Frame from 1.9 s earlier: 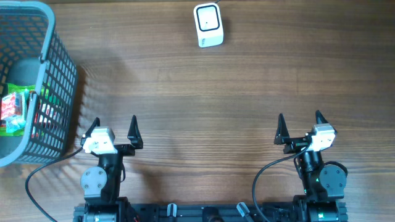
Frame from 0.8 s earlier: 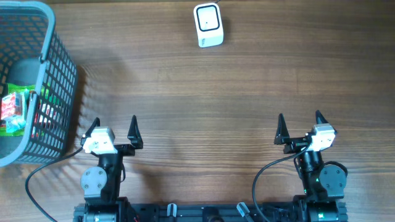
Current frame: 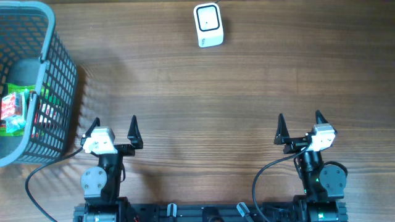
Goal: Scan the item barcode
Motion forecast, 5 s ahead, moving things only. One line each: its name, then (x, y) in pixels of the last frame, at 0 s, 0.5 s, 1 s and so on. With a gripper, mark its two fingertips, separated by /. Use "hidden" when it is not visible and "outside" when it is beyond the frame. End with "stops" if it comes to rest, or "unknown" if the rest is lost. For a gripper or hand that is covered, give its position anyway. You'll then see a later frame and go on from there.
robot's left gripper: (99, 118)/(132, 117) (99, 118)/(132, 117) (99, 118)/(132, 117) (99, 118)/(132, 117) (103, 117)/(136, 117) (109, 125)/(138, 124) (92, 108)/(128, 101) (15, 42)/(60, 25) outside outside/(3, 85) (5, 104)/(37, 97)

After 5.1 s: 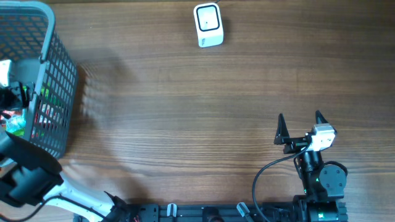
green-lidded jar: (47, 110) (47, 110) (46, 109) (45, 109) (44, 109) (18, 91) hidden (52, 54) (110, 68) (172, 86) (218, 111)
robot's left gripper: (11, 104)/(42, 99) (27, 103)/(52, 101) (43, 110)/(67, 108) (46, 111)/(66, 109) (50, 110)/(63, 109) (17, 88)/(34, 89) outside (24, 41)/(49, 42) (108, 61)/(128, 63) (167, 80)/(184, 79) (212, 106)/(226, 108)

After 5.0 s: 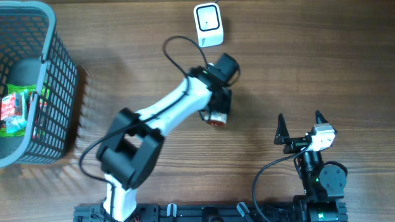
green-lidded jar: (218, 111) (228, 118) (230, 120) (230, 120) (230, 120) (231, 120) (231, 120) (231, 120) (229, 120) stops
robot's left gripper: (212, 106)/(226, 108) (217, 113)/(244, 119) (223, 105)/(250, 111) (196, 97)/(218, 99) (200, 110)/(200, 110) (211, 117)/(211, 117) (216, 123)/(216, 123) (215, 130)/(217, 130) (202, 126)/(208, 126) (144, 57)/(161, 52) outside/(14, 22)

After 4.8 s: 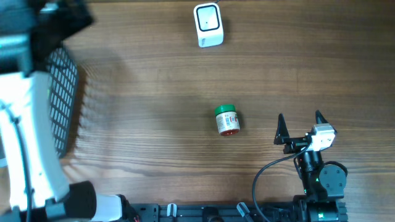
robot's left gripper: (37, 26)/(74, 7) outside outside outside/(23, 92) outside/(28, 98) (6, 110)/(33, 99) (14, 113)/(40, 103) (16, 114)/(42, 105) (17, 116)/(40, 108) (20, 116)/(41, 108) (27, 111)/(32, 109)

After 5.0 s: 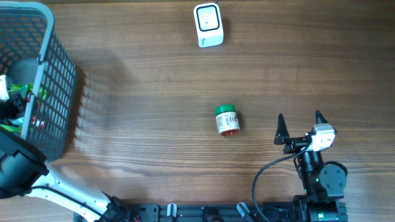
teal packet: (17, 107) hidden hidden hidden (148, 90) (169, 107) (179, 115) stops
red stick sachet: (33, 111) (15, 97) (16, 86) (88, 90) (161, 95) (183, 115) (193, 125) stops
green candy bag: (22, 110) (29, 110) (34, 111) (34, 112) (34, 112) (34, 112) (34, 112) (34, 112) (34, 112) (34, 112) (23, 97)
robot's left gripper: (27, 111)/(32, 109) (25, 109)/(30, 105) outside (45, 61)/(52, 56) (150, 90)/(156, 89) (173, 111)/(200, 110) (164, 81)/(195, 81) (43, 34)/(84, 20) outside (1, 105)/(32, 90) (27, 113)/(53, 100)

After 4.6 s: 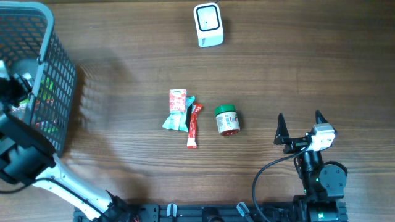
green candy bag: (34, 112) (21, 93) (8, 74) (27, 72) (96, 94) (126, 110) (147, 125) stops
robot's left gripper: (12, 107)/(41, 92) (31, 112)/(49, 102) (32, 98)/(32, 98) outside (101, 83)/(101, 83) (141, 117)/(146, 116) (128, 97)/(157, 90) (124, 95)/(154, 88) stops

